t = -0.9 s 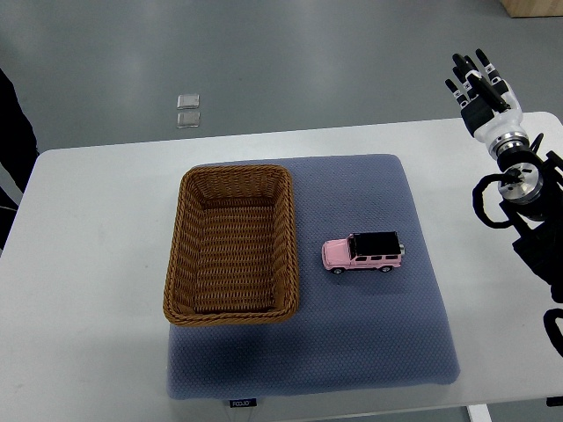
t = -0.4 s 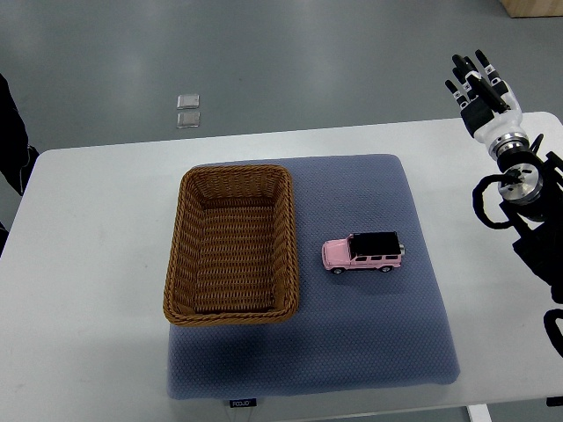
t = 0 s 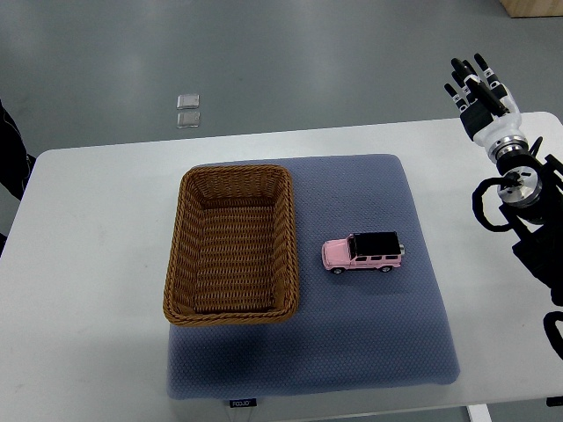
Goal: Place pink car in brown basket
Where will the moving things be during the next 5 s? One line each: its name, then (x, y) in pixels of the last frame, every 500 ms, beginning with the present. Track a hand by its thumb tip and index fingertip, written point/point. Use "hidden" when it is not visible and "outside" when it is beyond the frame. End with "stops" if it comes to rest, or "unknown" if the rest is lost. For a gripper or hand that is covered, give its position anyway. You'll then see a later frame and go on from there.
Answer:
pink toy car: (363, 252) (363, 252) (363, 252) (363, 252) (363, 252) (363, 252) (363, 252) (363, 252) (363, 252) (363, 254) (369, 225)
five-fingered robot hand: (456, 62)/(477, 55) (457, 58)/(478, 52) (428, 60)/(448, 36) (388, 94)/(385, 40) (398, 166)/(358, 112) (401, 225)/(357, 182) (395, 253)/(356, 212) (380, 267)/(343, 225) (380, 270)/(340, 232) (379, 267)/(349, 237) (386, 237)/(356, 208)

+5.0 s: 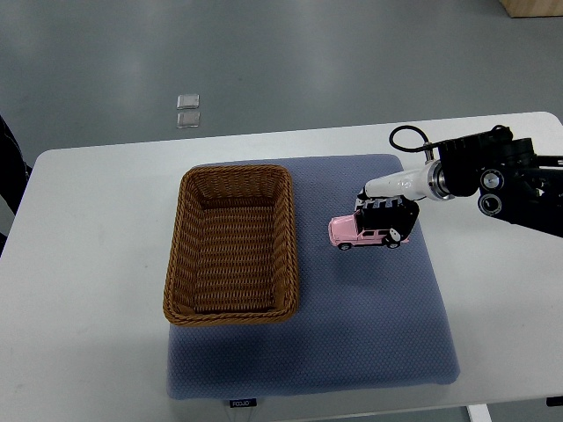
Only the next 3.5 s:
pink toy car: (369, 229) (347, 190) (288, 210) (237, 228) (235, 241) (230, 250) stops
five-fingered robot hand: (386, 241)/(356, 212) (364, 204)/(335, 172) (305, 221)/(275, 191) (255, 237)/(224, 208) (259, 240)/(224, 208) (267, 211)/(231, 170) (296, 136)/(284, 88) (325, 76)/(339, 24)

